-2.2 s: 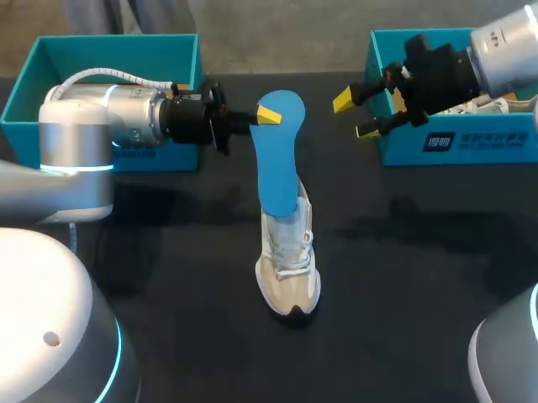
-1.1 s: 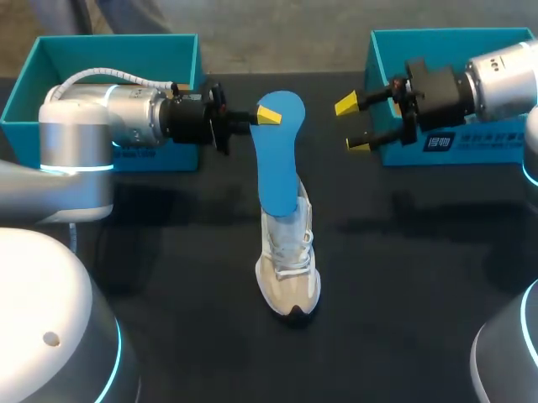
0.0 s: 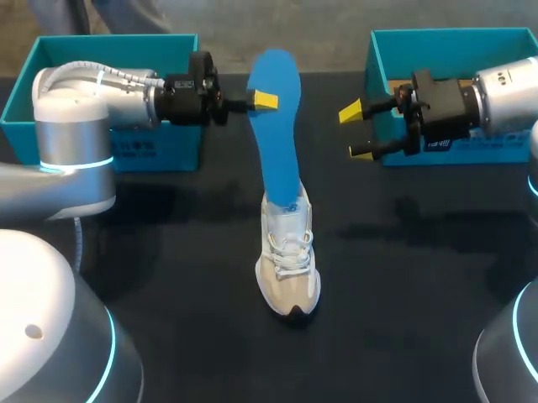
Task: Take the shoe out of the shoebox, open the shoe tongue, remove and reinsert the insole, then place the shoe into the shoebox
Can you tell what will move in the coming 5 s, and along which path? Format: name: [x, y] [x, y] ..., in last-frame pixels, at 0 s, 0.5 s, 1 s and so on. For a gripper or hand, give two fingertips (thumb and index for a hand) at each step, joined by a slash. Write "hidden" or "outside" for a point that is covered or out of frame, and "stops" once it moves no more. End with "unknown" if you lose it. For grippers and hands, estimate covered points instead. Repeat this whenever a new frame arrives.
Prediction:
blue and black insole: [277, 124] [271, 104] [269, 97] [269, 89] [268, 81] [269, 78] [270, 84] [272, 91] [282, 99] [296, 106] [305, 107]
robot's left gripper: [277, 104]/[277, 102] [272, 87]/[271, 86] [270, 84]/[270, 83] [268, 73]/[268, 74] [271, 82]/[272, 84] [271, 80]/[271, 83] [271, 83]/[271, 86] [272, 94]/[271, 97] [281, 105]/[280, 108] [298, 110]/[298, 112] [307, 109]/[307, 111]
robot's right gripper: [340, 121]/[350, 151] [340, 121]/[350, 151] [340, 121]/[350, 151] [340, 120]/[349, 151] [339, 120]/[349, 151] [340, 120]/[349, 151] [340, 120]/[349, 151] [341, 118]/[351, 148] [328, 108]/[339, 137] [309, 106]/[320, 134] [307, 114]/[312, 128]

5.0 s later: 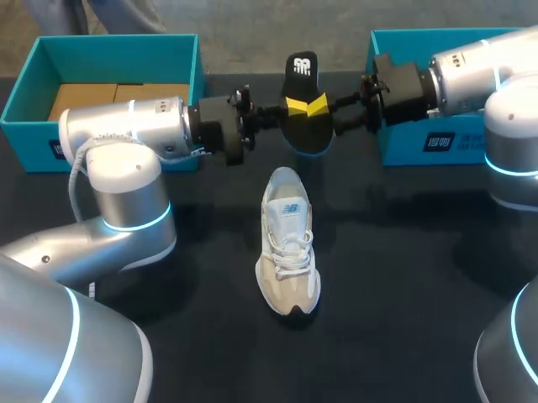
blue and black insole: [305, 107] [305, 106] [306, 106] [308, 104] [311, 100] [309, 86] [302, 79] [297, 82] [292, 87] stops
robot's left gripper: [307, 109]/[307, 111] [307, 107]/[307, 109] [308, 106]/[308, 108] [307, 100]/[307, 114] [285, 94]/[282, 128] [259, 109]/[251, 146] [255, 113]/[236, 157] [258, 127]/[232, 166] [257, 133]/[231, 172] stops
robot's right gripper: [307, 114]/[312, 128] [308, 115]/[311, 125] [307, 119]/[308, 121] [307, 117]/[308, 118] [313, 117]/[313, 118] [313, 109]/[313, 109] [306, 111]/[307, 110] [298, 123]/[298, 122] [293, 126]/[293, 125] stops

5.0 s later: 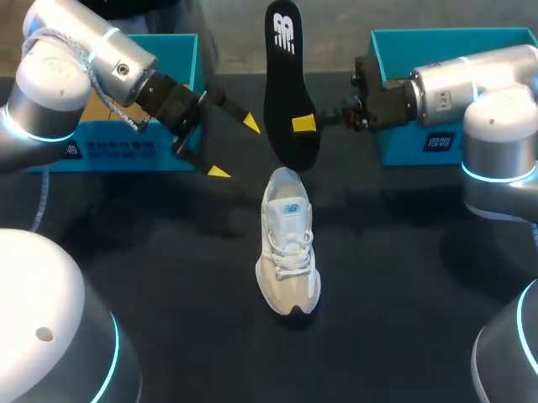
blue and black insole: [289, 90] [292, 92] [283, 106] [281, 116] [282, 130] [282, 140] [282, 153] [282, 165] [283, 174] stops
robot's left gripper: [257, 135]/[231, 173] [254, 145]/[227, 182] [244, 151]/[218, 188] [238, 153]/[213, 190] [234, 154]/[210, 192] stops
robot's right gripper: [293, 125]/[293, 125] [296, 127]/[295, 127] [284, 144]/[284, 143] [284, 145]/[284, 144] [285, 160]/[285, 159] [284, 169]/[284, 169] [284, 182]/[284, 181] [284, 193]/[284, 192] [283, 202]/[283, 202] stops

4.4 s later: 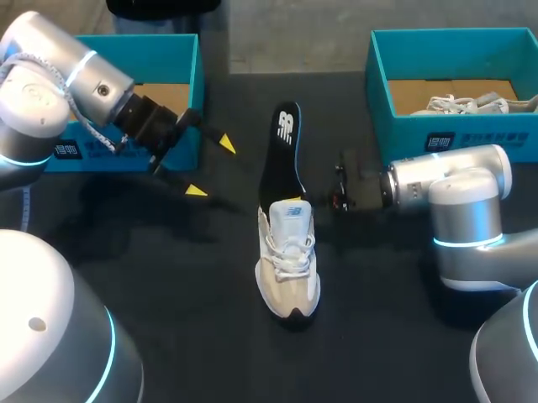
blue and black insole: [283, 178] [284, 176] [285, 175] [285, 178] [286, 182] [286, 185] [285, 186] [283, 188] [282, 194] [283, 200] [284, 201]
robot's left gripper: [232, 155]/[207, 193] [232, 156]/[207, 194] [231, 158]/[206, 196] [232, 160]/[207, 198] [235, 155]/[212, 193] [243, 157]/[219, 193] [246, 154]/[220, 190] [248, 149]/[222, 184] [252, 143]/[224, 179] [253, 144]/[225, 179] [253, 151]/[224, 185]
robot's right gripper: [283, 207]/[283, 206] [282, 205]/[283, 203] [282, 199]/[282, 197] [280, 191]/[281, 188] [279, 195]/[279, 194] [284, 206]/[284, 205] [282, 200]/[282, 196] [281, 190]/[281, 188] [281, 198]/[281, 198] [280, 206]/[280, 205] [279, 197]/[279, 194]

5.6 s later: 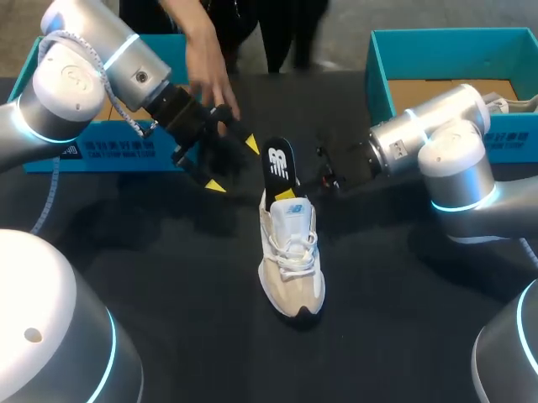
blue and black insole: [284, 208] [284, 216] [286, 216] [287, 216] [285, 221] [286, 224] [287, 225] [288, 227] [288, 230] [288, 233] [289, 236]
hand on the left: [238, 118]/[223, 135] [229, 134]/[218, 164] [251, 143]/[245, 165] [261, 155]/[252, 178] [228, 143]/[223, 173] [217, 154]/[216, 185] [220, 180]/[223, 208] [229, 149]/[229, 175] [239, 104]/[234, 128] [249, 74]/[241, 97] [255, 87]/[244, 112]
hand on the right: outside outside [219, 102]/[233, 126] [235, 118]/[245, 139] [232, 119]/[249, 146] [229, 128]/[252, 160] [226, 142]/[254, 177] [237, 127]/[255, 161] [251, 105]/[257, 136] [265, 85]/[261, 112] [274, 68]/[272, 87]
robot's left gripper: [255, 155]/[225, 189] [255, 155]/[225, 188] [256, 151]/[228, 185] [251, 156]/[225, 189] [251, 161]/[224, 192] [250, 160]/[224, 192] [250, 160]/[224, 191] [249, 173]/[224, 206] [251, 178]/[225, 211] stops
robot's right gripper: [277, 202]/[277, 201] [277, 212]/[277, 212] [277, 203]/[278, 200] [278, 200]/[279, 197] [277, 206]/[278, 205] [275, 214]/[275, 213] [274, 206]/[275, 203] [275, 203]/[275, 200] [278, 201]/[278, 201] [278, 211]/[278, 211] [277, 213]/[277, 212]

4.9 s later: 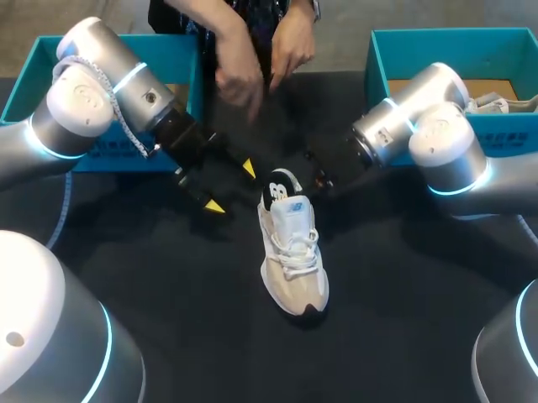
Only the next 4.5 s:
hand on the left: [260, 94]/[250, 123] [237, 57]/[219, 71] [224, 22]/[207, 34] outside outside outside outside outside outside outside
hand on the right: [274, 72]/[271, 92] [274, 53]/[275, 71] [281, 30]/[280, 50] outside outside outside outside outside outside outside
robot's left gripper: [251, 179]/[224, 210] [249, 171]/[221, 200] stops
robot's right gripper: [277, 214]/[277, 214] [275, 210]/[276, 208] [274, 203]/[275, 201] [275, 208]/[275, 208] [274, 218]/[274, 217] [271, 212]/[272, 210] [269, 201]/[271, 198] [271, 192]/[273, 188] [268, 187]/[268, 187] [268, 186]/[270, 183]

